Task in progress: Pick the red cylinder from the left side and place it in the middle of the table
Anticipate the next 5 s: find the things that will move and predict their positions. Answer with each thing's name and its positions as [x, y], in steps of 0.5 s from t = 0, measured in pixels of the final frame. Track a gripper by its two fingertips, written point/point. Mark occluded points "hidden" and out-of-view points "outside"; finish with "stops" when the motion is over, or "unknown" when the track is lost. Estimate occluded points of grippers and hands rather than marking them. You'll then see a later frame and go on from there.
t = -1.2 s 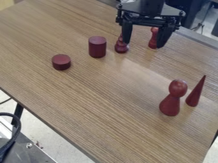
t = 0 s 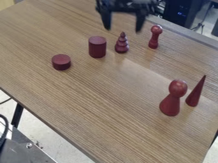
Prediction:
tall dark red cylinder: [97, 47] [97, 47] [97, 47] [97, 47] [97, 47] [96, 46] [91, 38] [105, 39] [130, 53] [149, 66] [152, 75]
black robot gripper: [108, 29]/[138, 32] [86, 17]/[113, 17] [79, 20]/[104, 20] [84, 33]/[109, 32] [86, 44]/[111, 44] [85, 51]/[108, 50] [80, 42]/[103, 42] [93, 42]/[116, 46] [117, 53]/[138, 63] [136, 64]/[155, 76] [140, 72]/[159, 86]

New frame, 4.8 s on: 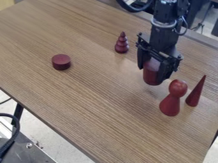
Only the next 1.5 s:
tall dark red cylinder: [154, 71] [149, 77] [144, 75] [141, 73]
black robot gripper: [141, 69]/[159, 83] [137, 76]/[157, 89] [129, 79]/[151, 91] [125, 49]/[151, 63]

